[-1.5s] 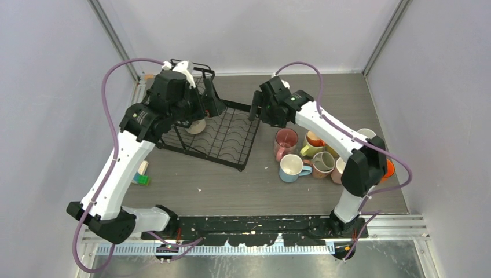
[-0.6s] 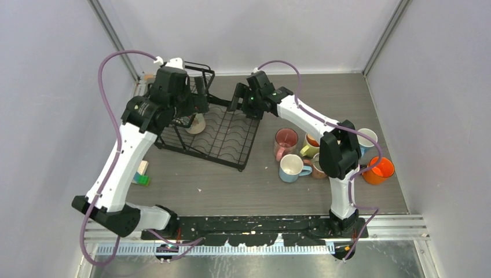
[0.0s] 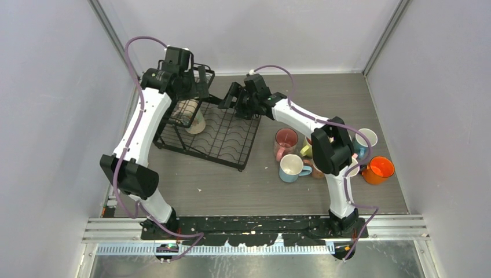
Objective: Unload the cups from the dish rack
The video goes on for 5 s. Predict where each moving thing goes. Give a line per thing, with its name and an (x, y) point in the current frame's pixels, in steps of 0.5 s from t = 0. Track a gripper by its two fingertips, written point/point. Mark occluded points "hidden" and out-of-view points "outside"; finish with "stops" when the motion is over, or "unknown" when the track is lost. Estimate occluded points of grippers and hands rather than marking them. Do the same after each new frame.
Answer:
robot's left gripper: (182, 99)/(205, 95) (189, 100)/(211, 95) stops
robot's right gripper: (218, 107)/(233, 115) (209, 105)/(221, 115) (198, 102)/(209, 112) (196, 102)/(207, 112) (195, 103)/(206, 114) (193, 106)/(205, 116) (193, 108)/(206, 117) (197, 107)/(211, 116) (199, 108)/(213, 117) (202, 109)/(216, 117) (205, 109)/(220, 118)

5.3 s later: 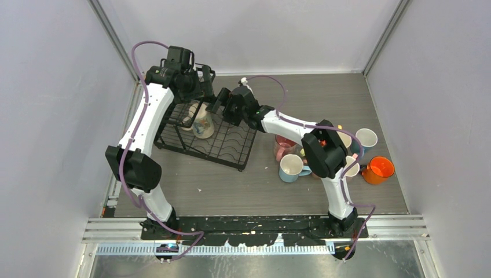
robot's right gripper: (207, 109)/(222, 118) (209, 110)/(225, 118) (211, 110)/(227, 118) (208, 109)/(223, 113) (208, 116)/(221, 110) (206, 119)/(218, 108) (197, 116)/(209, 101) (194, 119)/(206, 104) (192, 119)/(204, 104) (193, 117)/(205, 105) (201, 121)/(213, 109)

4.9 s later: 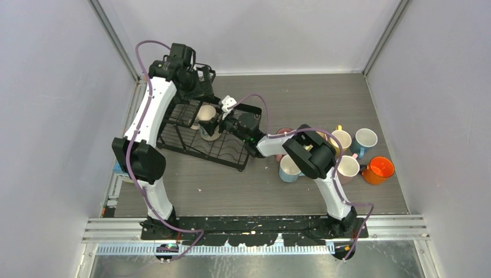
cream patterned mug: (208, 122) (214, 123) (220, 123) (227, 123) (234, 120) (234, 121) (236, 124) (236, 128) stops
robot's left gripper: (192, 102)/(213, 97) (192, 98)/(214, 92) (195, 90)/(216, 83) (197, 88)/(219, 83) (205, 108)/(228, 107) (206, 115)/(229, 116) (205, 117)/(228, 118) (205, 118)/(229, 119) (203, 118)/(227, 118) (198, 113)/(221, 114) (199, 114)/(222, 114)
robot's right gripper: (199, 121)/(211, 108) (207, 123)/(220, 111) (213, 121)/(227, 110) (218, 117)/(234, 108) (225, 112)/(241, 106) (225, 115)/(241, 108) (225, 121)/(243, 112) (226, 114)/(245, 106) (225, 114)/(245, 107) (226, 123)/(246, 116) (225, 126)/(245, 119)

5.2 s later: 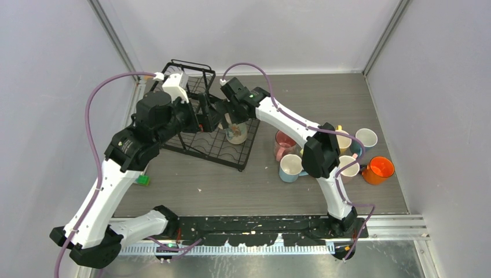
cream patterned mug: (236, 129) (236, 129) (240, 126) (252, 113) (265, 101) (275, 93) (274, 89) (274, 85) (274, 80) (275, 77) (276, 77)
robot's left gripper: (199, 114)/(222, 114) (201, 121)/(224, 121) (207, 128)/(228, 126) (221, 122)/(240, 116) (237, 113)/(253, 103) (247, 107)/(259, 97) (259, 99)/(264, 88) (262, 89)/(263, 82) (266, 80)/(266, 76) (268, 78)/(268, 77) (270, 78)/(271, 78)
robot's right gripper: (225, 126)/(245, 118) (225, 124)/(243, 117) (233, 122)/(251, 117) (246, 103)/(265, 103) (267, 85)/(286, 91) (275, 80)/(293, 89) (274, 76)/(290, 87) (280, 67)/(290, 81) (277, 60)/(281, 77) (278, 61)/(282, 78) (279, 62)/(285, 81)

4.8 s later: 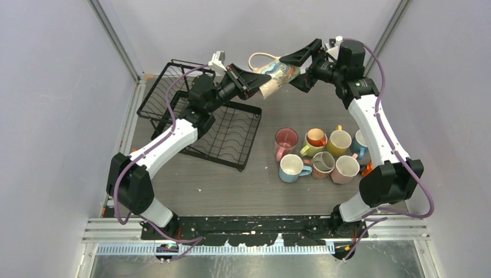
cream patterned mug: (276, 76) (277, 79) (273, 80) (262, 90) (255, 121) (252, 161) (257, 175) (258, 174) (260, 173) (263, 172) (265, 170)
robot's left gripper: (270, 77)/(270, 77) (271, 79)/(271, 78) (267, 79)/(268, 78) (260, 90)/(260, 89) (252, 123)/(253, 123) (257, 165)/(258, 165) (265, 179)/(266, 179) (268, 177)/(270, 177) (271, 176)/(273, 176) (272, 174)/(279, 175) (267, 164)/(282, 168)
robot's right gripper: (280, 61)/(284, 79) (279, 64)/(286, 82) (282, 65)/(289, 82) (291, 76)/(303, 91) (301, 92)/(317, 105) (300, 98)/(317, 111) (299, 101)/(316, 115) stops

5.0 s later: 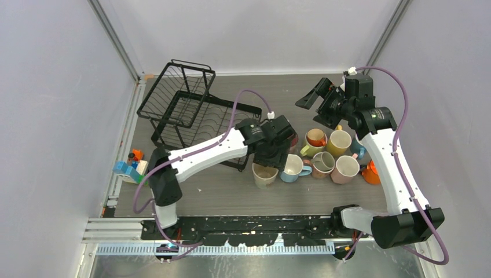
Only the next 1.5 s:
robot's left gripper: (268, 166)/(282, 170) (237, 132)/(262, 138) (214, 126)/(239, 131) (212, 130)/(237, 134)
robot's right gripper: (297, 104)/(313, 117) (291, 109)/(309, 121) (280, 117)/(301, 123) (283, 116)/(304, 122)

